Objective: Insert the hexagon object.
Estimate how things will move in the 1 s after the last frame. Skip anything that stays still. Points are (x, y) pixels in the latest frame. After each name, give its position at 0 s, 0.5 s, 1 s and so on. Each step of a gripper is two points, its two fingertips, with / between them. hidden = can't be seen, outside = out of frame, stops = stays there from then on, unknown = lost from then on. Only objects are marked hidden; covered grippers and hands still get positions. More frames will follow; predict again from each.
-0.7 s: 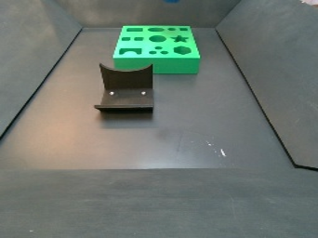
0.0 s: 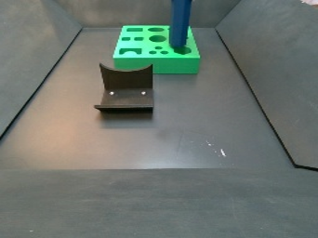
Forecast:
blue hexagonal peg: (180, 21) (188, 26) (181, 27)
robot gripper: outside (177, 5)/(202, 7) (170, 17)/(193, 21)

